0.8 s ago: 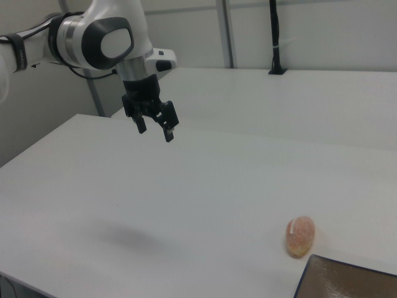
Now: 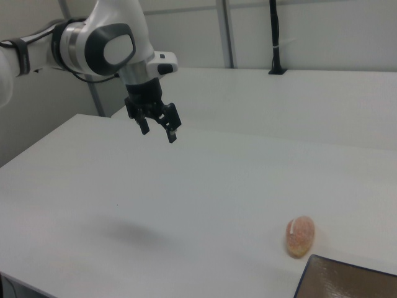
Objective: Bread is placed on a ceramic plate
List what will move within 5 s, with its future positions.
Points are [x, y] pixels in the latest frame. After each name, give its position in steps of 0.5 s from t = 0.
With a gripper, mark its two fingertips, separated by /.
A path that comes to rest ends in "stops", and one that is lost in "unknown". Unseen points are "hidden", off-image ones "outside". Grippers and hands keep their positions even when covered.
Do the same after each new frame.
small bread roll: [300, 237] [300, 237] [300, 237] [300, 237] [300, 237] [302, 237] [306, 238] [324, 240] [342, 242] [354, 251] [347, 278]
gripper: [173, 141]/[148, 133] [205, 151]/[180, 145] [264, 178]/[238, 171] [305, 212]/[275, 204] [316, 231]/[286, 223] [319, 232]/[289, 225] [314, 232]/[297, 229] [316, 226]/[301, 223] [343, 213]/[325, 205] [376, 251]/[353, 241] [366, 275]/[335, 264]

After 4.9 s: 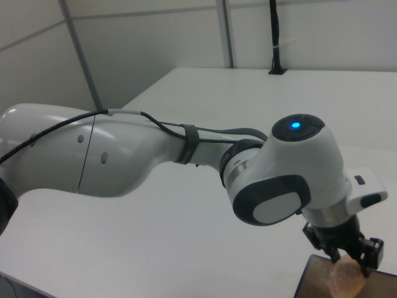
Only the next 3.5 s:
small bread roll: [347, 278] [347, 283] [347, 288] [347, 292] stops
gripper: [370, 272]/[341, 262] [361, 283]/[323, 269] [362, 267]/[318, 252] [318, 216]/[280, 200] [259, 165]/[230, 149] [205, 140]/[180, 127] [182, 141]/[157, 134] [178, 141]/[152, 136]

